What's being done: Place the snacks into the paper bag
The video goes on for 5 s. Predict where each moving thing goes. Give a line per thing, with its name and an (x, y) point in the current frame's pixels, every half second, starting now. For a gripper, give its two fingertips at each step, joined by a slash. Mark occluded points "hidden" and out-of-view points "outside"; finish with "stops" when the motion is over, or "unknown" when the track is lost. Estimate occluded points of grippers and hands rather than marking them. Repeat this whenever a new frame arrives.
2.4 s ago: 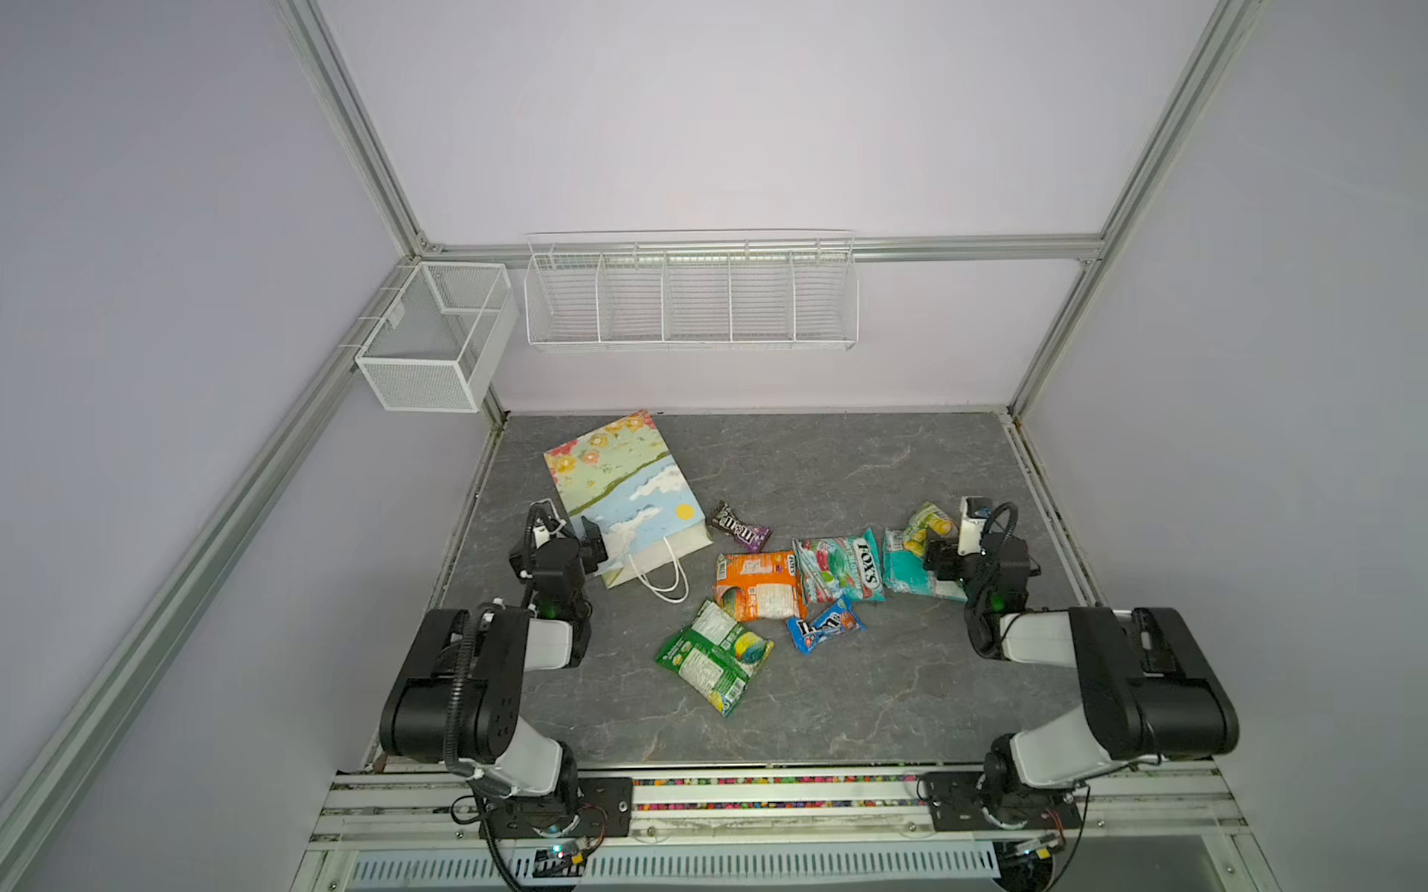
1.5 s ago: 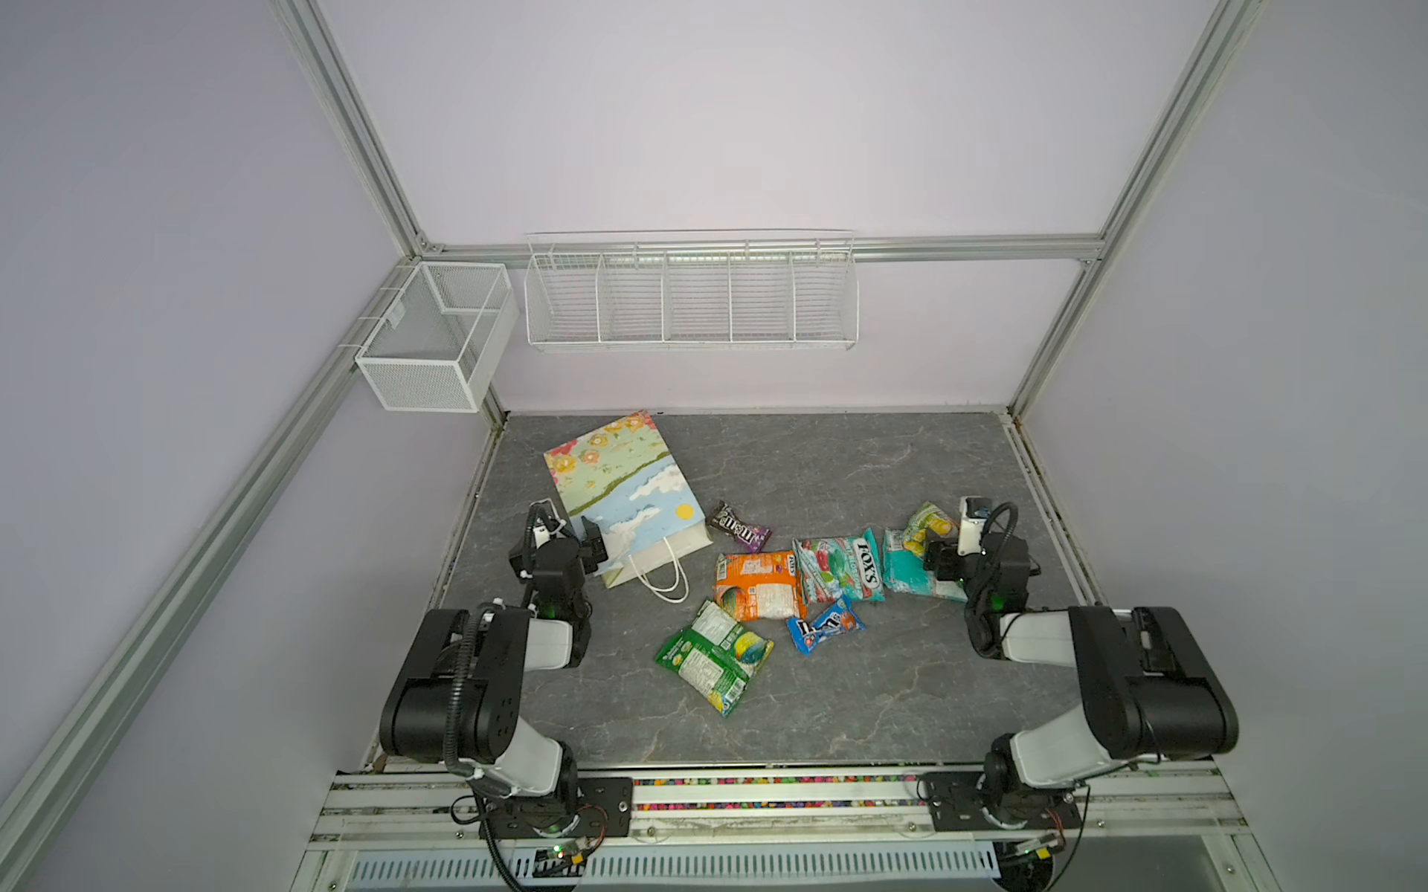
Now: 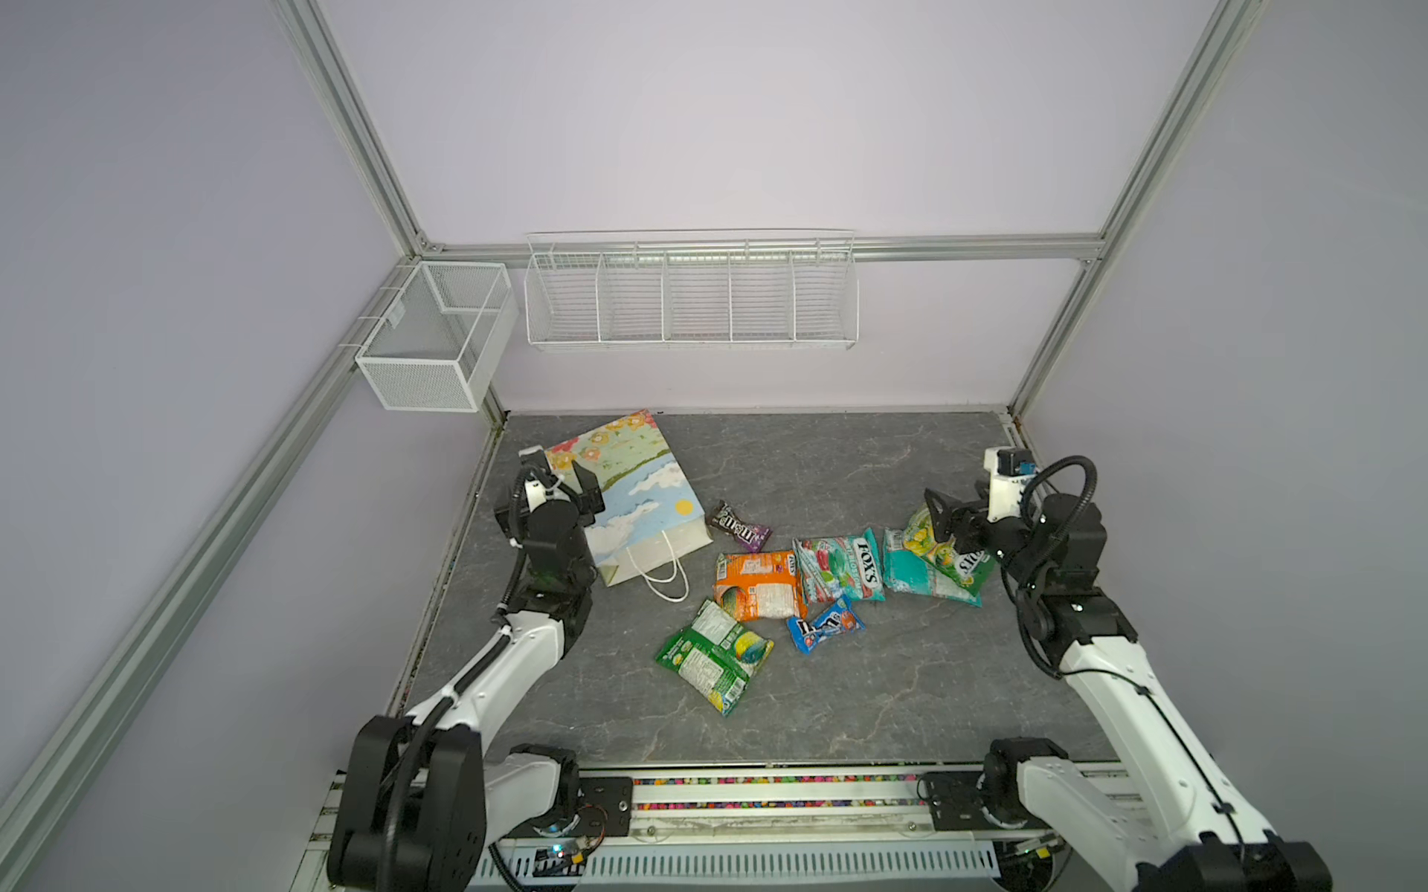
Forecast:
colorful paper bag: (627, 497) (627, 497) (627, 497) (625, 493) (622, 482) (614, 466) (633, 471) (651, 475) (632, 481) (613, 487) (593, 493)
robot's left gripper: (509, 485)/(573, 466) (584, 460)/(652, 476) (640, 527)/(682, 570) (645, 532)/(676, 576) (658, 514)/(671, 537) (659, 482)/(663, 487) (642, 422)/(643, 423) (604, 402)/(606, 403) (605, 421)/(608, 422) (571, 441)/(573, 441) (582, 435)/(589, 433)
robot's right gripper: (931, 490)/(979, 484) (920, 507)/(961, 513) (916, 523)/(956, 528) (916, 530)/(956, 535) (916, 533)/(956, 538) (914, 533)/(954, 539) (900, 539)/(938, 541) (864, 549)/(900, 542) (826, 568)/(864, 554) (801, 576)/(841, 559) (792, 571)/(834, 555)

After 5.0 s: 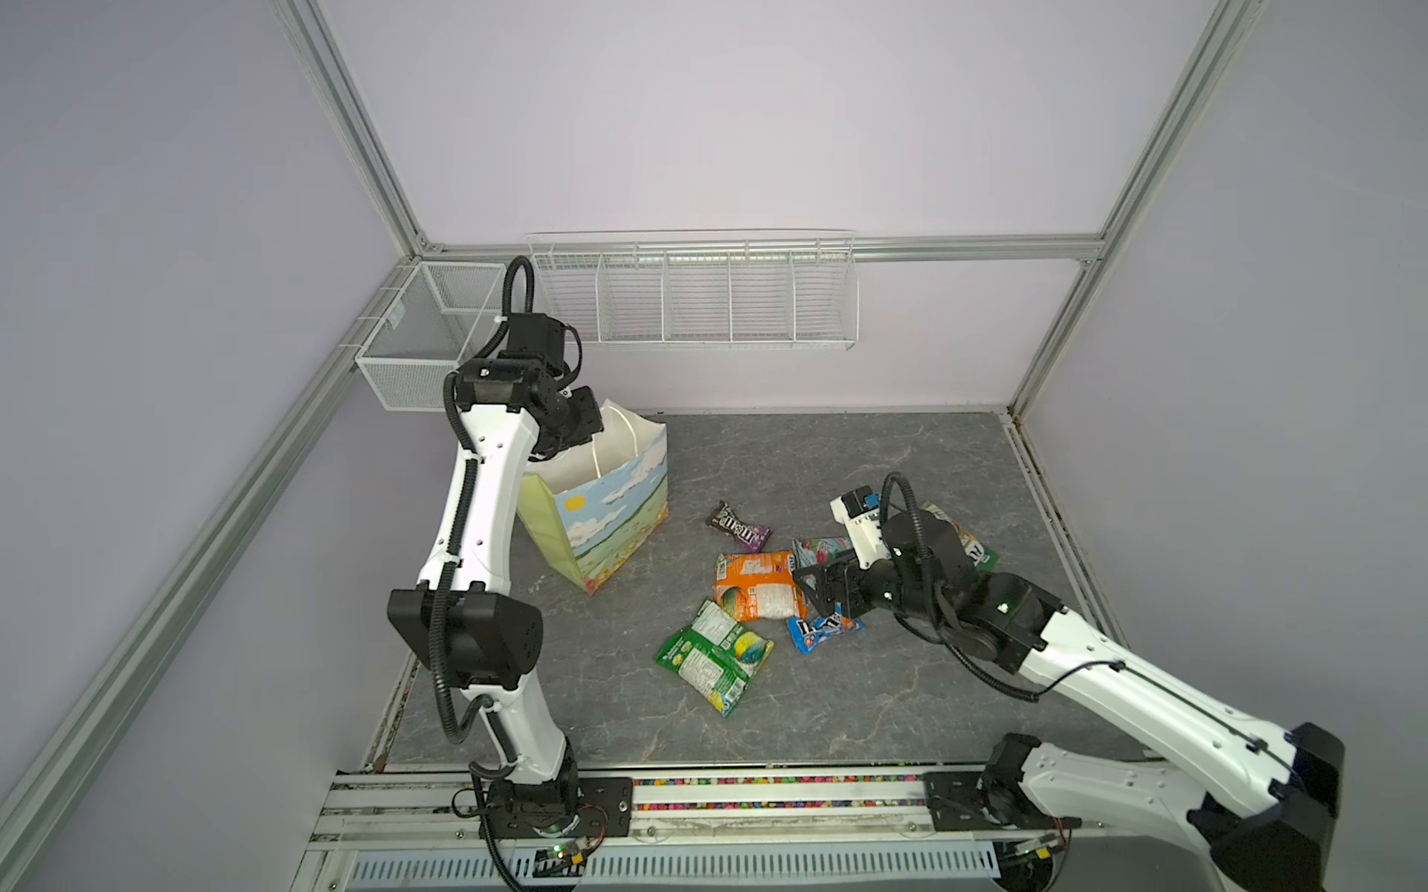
colorful paper bag: (593, 493) (591, 491) (589, 491) (589, 491) (589, 491) (589, 491) (591, 491) (598, 486) (578, 476) (570, 489) (582, 522)
robot's left gripper: (582, 435)/(589, 433) (542, 425)/(599, 407) (498, 381)/(563, 355) (457, 443)/(529, 408) (479, 467)/(536, 432) (503, 459)/(551, 435) (541, 440)/(569, 431) (554, 445)/(556, 444) (544, 451)/(546, 450) (532, 468)/(534, 468) (532, 493)/(534, 493)

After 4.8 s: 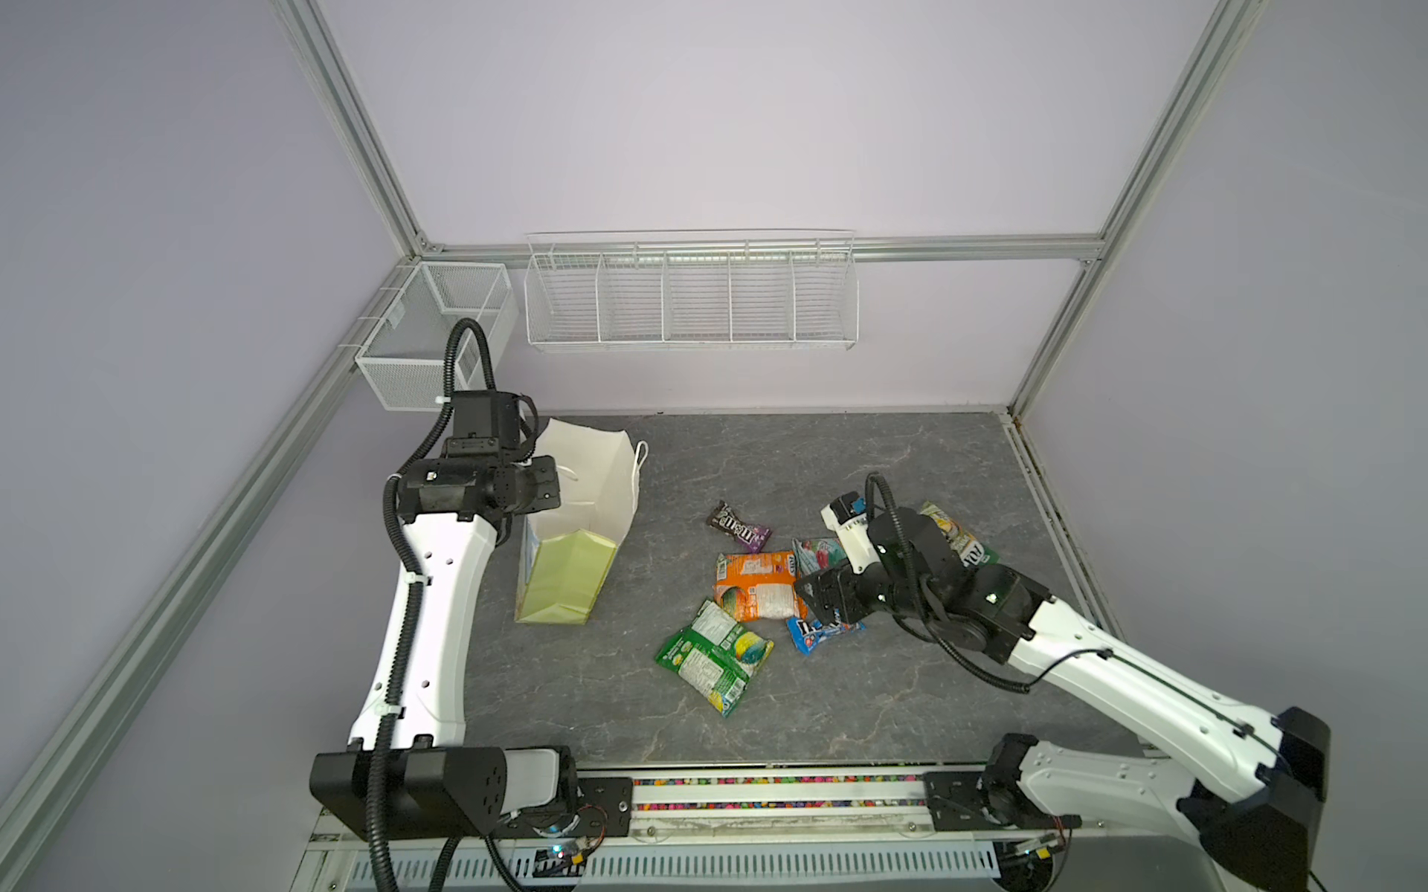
colorful paper bag: (576, 517) (591, 529) (587, 531) (591, 526) (591, 542) (591, 544) (596, 542) (602, 542) (606, 538) stops
green snack bag: (714, 656) (714, 656) (714, 656) (714, 656) (714, 656) (707, 658) (698, 662) (696, 660) (720, 638) (744, 615) (761, 590)
robot's left gripper: (532, 488)/(535, 488) (545, 506)/(547, 505) (547, 512)/(549, 512) (542, 508)/(544, 508) (544, 518)/(546, 518) (545, 520)/(547, 520) (549, 518)/(551, 518) (555, 519)/(557, 518) stops
robot's right gripper: (793, 582)/(836, 563) (776, 601)/(817, 587) (759, 614)/(800, 608) (743, 645)/(786, 642) (729, 653)/(773, 651) (717, 649)/(755, 647) (731, 652)/(746, 652) (735, 646)/(736, 645) (730, 633)/(731, 633) (741, 612)/(742, 611) (763, 578)/(765, 577)

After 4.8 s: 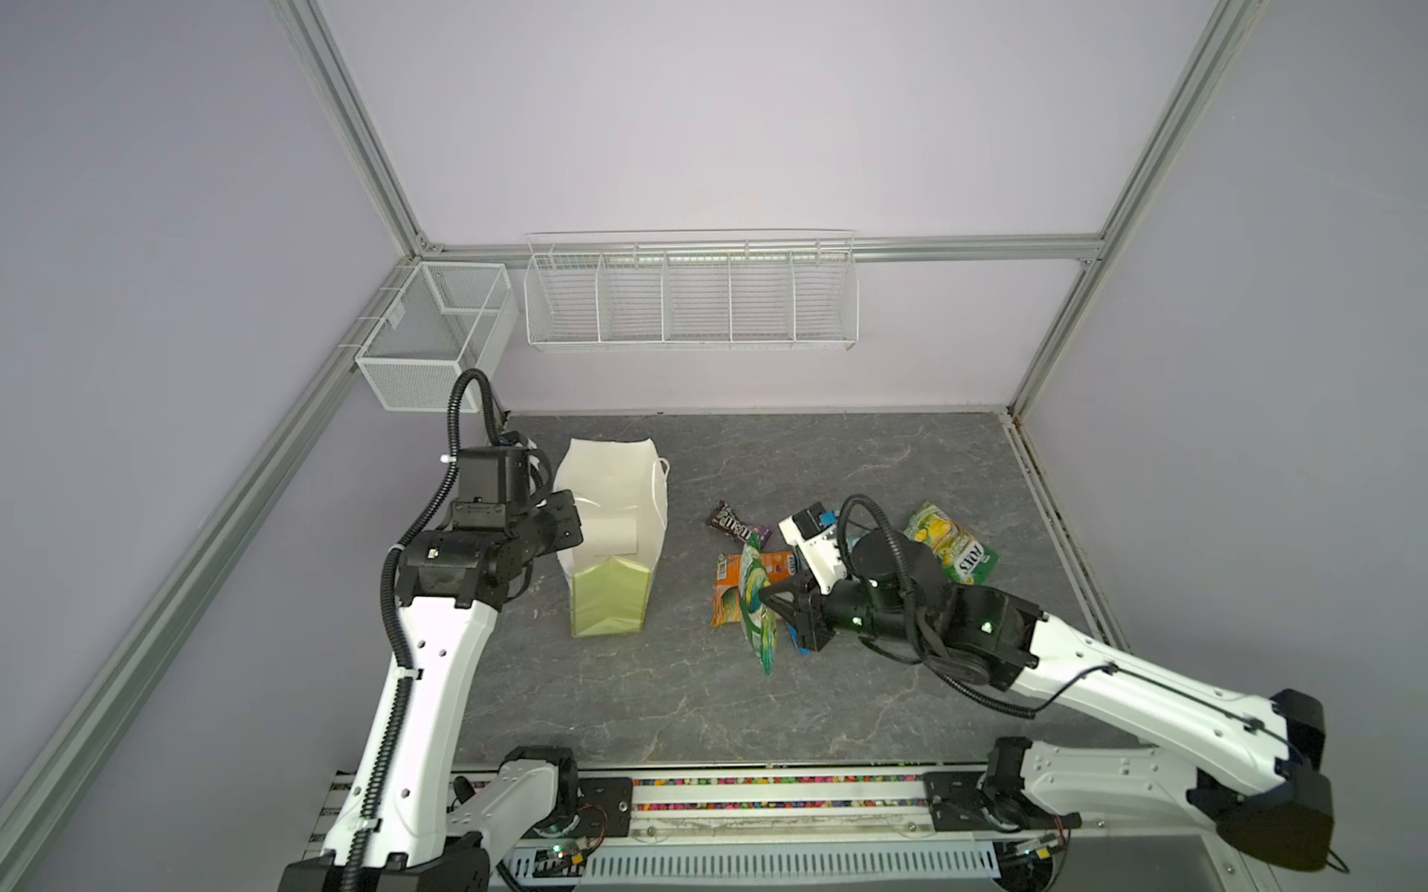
colorful paper bag: (611, 533) (614, 529) (618, 531) (624, 532) (632, 538) (638, 541) (638, 542) (640, 542) (638, 546) (638, 542) (654, 544)
green snack bag: (759, 602) (765, 571) (765, 546) (730, 538) (690, 536) (672, 520) (677, 519) (685, 524) (649, 575) (647, 571) (660, 573)
robot's left gripper: (562, 516)/(564, 515) (565, 513)/(567, 513) (569, 514)/(570, 514) (577, 515)/(579, 514) (589, 520)/(591, 519) (593, 522)/(595, 521) (593, 522)/(594, 521) (593, 521)/(595, 520) (594, 522)/(596, 521) (595, 517)/(597, 517) (611, 513)/(613, 512)
robot's right gripper: (757, 592)/(758, 591) (768, 557)/(770, 556) (773, 530)/(774, 528) (744, 521)/(744, 519) (694, 511)/(694, 510) (668, 489)/(669, 488) (682, 474)/(682, 473) (685, 482)/(687, 482) (676, 485)/(697, 482) (697, 481)/(731, 473) (789, 487)/(836, 490)

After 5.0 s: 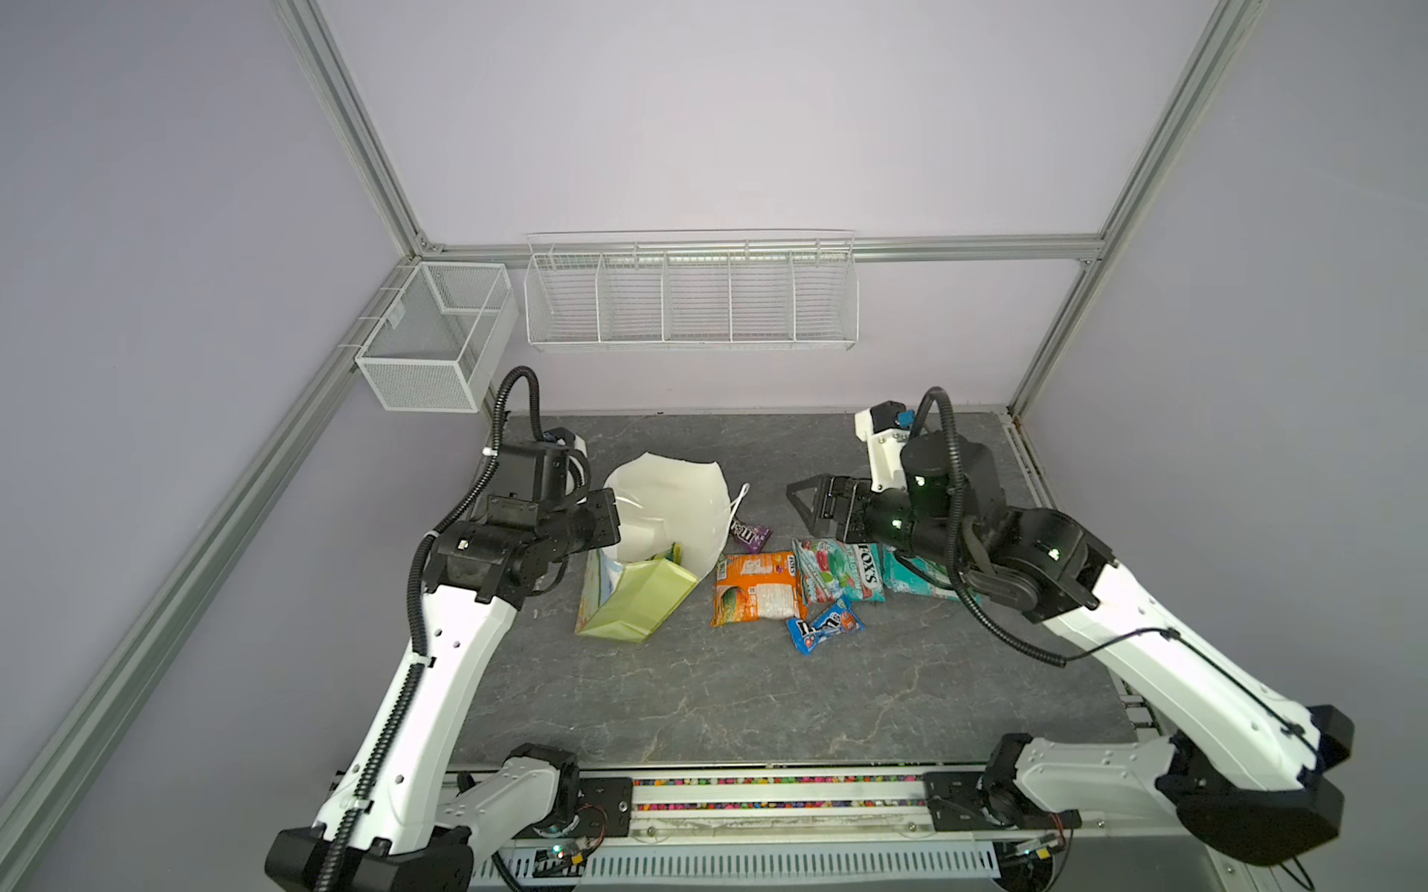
colorful paper bag: (654, 544) (687, 538) (690, 543) (684, 549) (684, 549) (687, 551) (694, 549) (692, 551) (687, 551) (678, 548) (674, 548)
green snack bag: (660, 573) (696, 575) (693, 577) (685, 578) (687, 578) (692, 578) (701, 580) (696, 580) (694, 580) (684, 577) (682, 577)
small blue candy packet: (823, 627) (823, 627) (823, 627) (823, 627) (823, 627) (823, 627) (821, 629) (819, 636) (828, 638) (845, 617) (858, 579)
robot's left gripper: (611, 513)/(613, 512) (637, 507)/(639, 507) (646, 504)/(647, 504) (644, 510)/(646, 509) (640, 512)/(641, 512) (642, 512)/(644, 512) (643, 512)/(644, 512) (641, 513)/(643, 512) (639, 514)/(641, 513) (628, 519)/(629, 518) (623, 519)/(625, 519)
robot's right gripper: (789, 487)/(836, 490) (830, 524)/(878, 550) (826, 574)/(868, 608) (817, 595)/(859, 634) (811, 607)/(846, 639) (809, 610)/(837, 637) (815, 616)/(833, 633) (817, 621)/(828, 631) (830, 620)/(838, 628) (852, 591)/(859, 596) (867, 562)/(871, 563)

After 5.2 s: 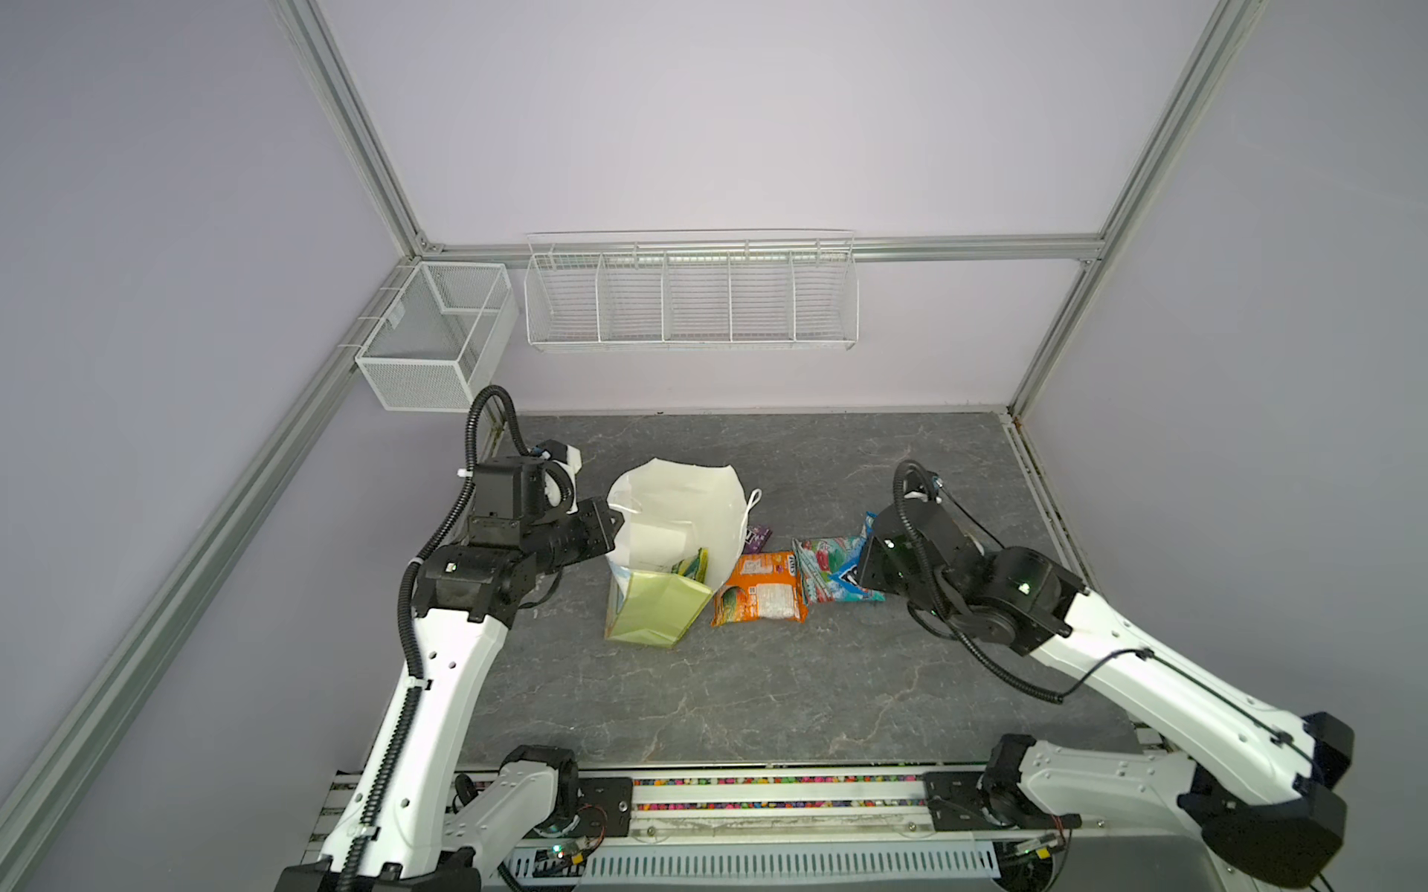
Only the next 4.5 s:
small blue candy packet: (861, 560) (820, 544) (779, 526) (740, 508) (706, 496) (691, 498) (687, 525) (669, 553) (649, 553) (650, 552)
robot's right gripper: (864, 544)/(868, 545) (830, 514)/(834, 514) (769, 519)/(772, 517) (721, 495)/(724, 492) (688, 483)/(692, 480) (681, 489)/(685, 487) (681, 496)/(688, 491) (669, 510)/(707, 486) (726, 524)/(780, 490) (763, 525)/(818, 503)

